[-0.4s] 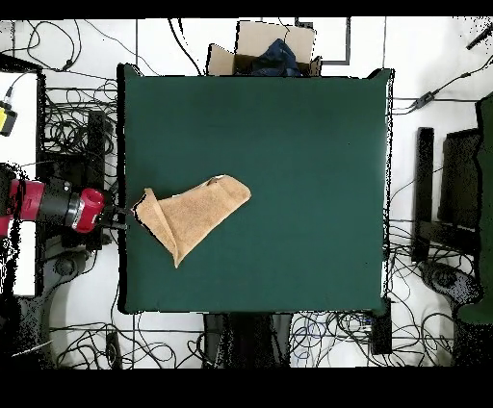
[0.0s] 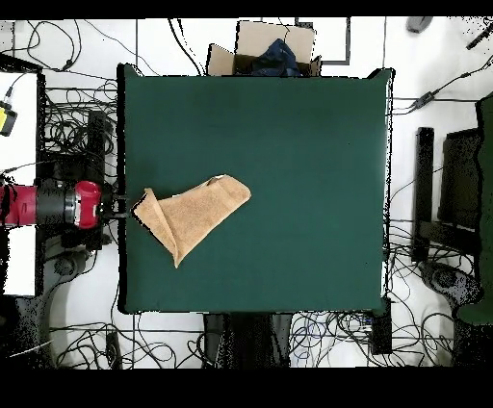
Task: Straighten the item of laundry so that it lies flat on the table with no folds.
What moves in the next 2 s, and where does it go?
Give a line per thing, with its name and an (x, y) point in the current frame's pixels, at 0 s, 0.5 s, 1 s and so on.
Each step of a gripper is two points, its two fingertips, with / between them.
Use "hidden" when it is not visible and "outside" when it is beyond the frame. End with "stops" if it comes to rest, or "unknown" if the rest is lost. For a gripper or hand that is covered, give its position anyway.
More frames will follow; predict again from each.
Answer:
black two-finger gripper: (127, 197)/(127, 216) (126, 184)/(127, 206) (145, 179)/(147, 200) (168, 172)/(172, 194) (185, 175)/(189, 197)

